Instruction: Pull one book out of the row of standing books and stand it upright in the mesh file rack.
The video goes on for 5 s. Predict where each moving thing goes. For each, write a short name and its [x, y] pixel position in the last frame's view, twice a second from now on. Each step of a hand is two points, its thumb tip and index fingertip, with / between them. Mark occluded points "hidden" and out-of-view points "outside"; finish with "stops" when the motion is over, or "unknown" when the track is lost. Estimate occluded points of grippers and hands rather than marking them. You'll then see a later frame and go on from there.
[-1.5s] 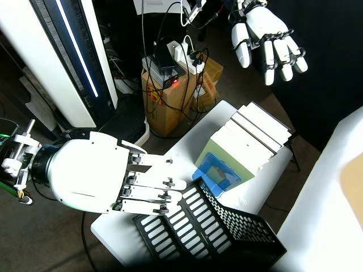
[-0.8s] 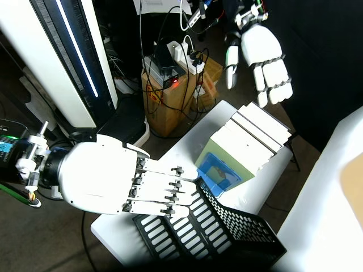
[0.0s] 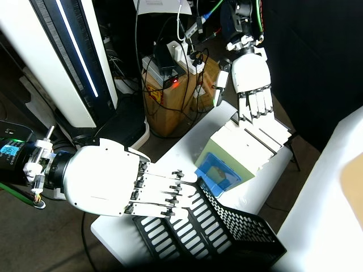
cream paperback book: [242, 146] [238, 143] [234, 140] [229, 137] [224, 134] [219, 130] stops
thin black book: [248, 142] [245, 139] [243, 136] [242, 135] [242, 134] [241, 133] [241, 133] [243, 136] [246, 140] stops
left robot hand: [151, 162]/[196, 178] [151, 162]/[196, 180] [151, 162]/[196, 182] [150, 164]/[195, 183] [149, 165]/[193, 184] [147, 167]/[192, 185] [147, 167]/[191, 187] [147, 167]/[190, 187] [146, 158]/[190, 175] [160, 136]/[199, 137] [188, 120]/[218, 106]
right robot hand: [216, 105]/[243, 127] [206, 101]/[233, 122] [196, 97]/[223, 118] [193, 91]/[219, 113] [190, 86]/[214, 108] [187, 80]/[210, 103] [193, 86]/[214, 102] [199, 93]/[221, 105] [203, 92]/[222, 106] [222, 78]/[242, 94] [240, 68]/[267, 81]

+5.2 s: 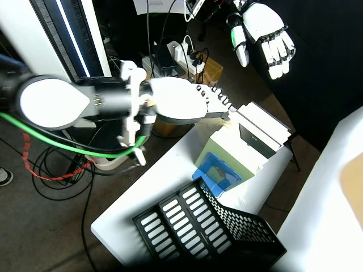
cream paperback book: [219, 130] [219, 130] [219, 130] [219, 130] [218, 131] [218, 131] [217, 130] [216, 123] [218, 109] [231, 101] [244, 107]
left robot hand: [200, 116]/[227, 99] [201, 109]/[230, 92] [202, 105]/[233, 87] [203, 110]/[235, 93] [203, 114]/[231, 100] [202, 116]/[229, 105] [201, 115]/[224, 107] [201, 108]/[221, 98] [203, 93]/[225, 82] [215, 85]/[243, 71] [223, 87]/[255, 72]
right robot hand: [244, 66]/[273, 78] [247, 65]/[276, 78] [249, 64]/[278, 76] [251, 62]/[281, 74] [251, 61]/[281, 73] [251, 61]/[281, 74] [252, 60]/[282, 72] [253, 58]/[284, 70] [254, 57]/[286, 67] [255, 55]/[287, 65] [256, 54]/[288, 65]

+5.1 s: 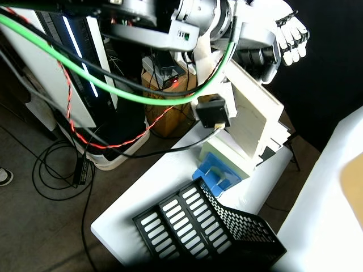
cream paperback book: [247, 109] [249, 116] [235, 147] [218, 161] [225, 176] [236, 191] [239, 204] [239, 215] [233, 216] [227, 213] [226, 224]
left robot hand: [224, 88]/[258, 73] [221, 95]/[257, 80] [214, 128]/[250, 117] [199, 143]/[236, 134] [210, 157]/[245, 149] [224, 172]/[257, 164] [228, 185]/[260, 180] [228, 198]/[259, 196] [223, 199]/[254, 201] [219, 195]/[250, 199] [220, 207]/[251, 213]
right robot hand: [256, 54]/[288, 65] [256, 54]/[289, 65] [255, 55]/[288, 67] [253, 58]/[286, 68] [251, 59]/[284, 71] [248, 61]/[282, 73] [248, 61]/[283, 72] [248, 59]/[285, 70] [247, 59]/[284, 70] [247, 61]/[282, 73] [248, 62]/[282, 75]

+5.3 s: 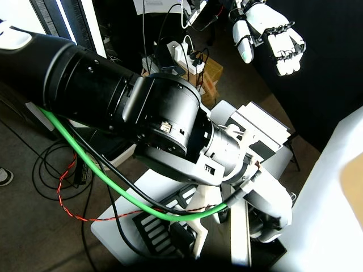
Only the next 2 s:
cream paperback book: [226, 233] [226, 226] [224, 222] stops
left robot hand: [222, 218]/[252, 227] [216, 210]/[280, 210] [206, 194]/[289, 190] [185, 173]/[265, 172] [170, 164]/[245, 164]

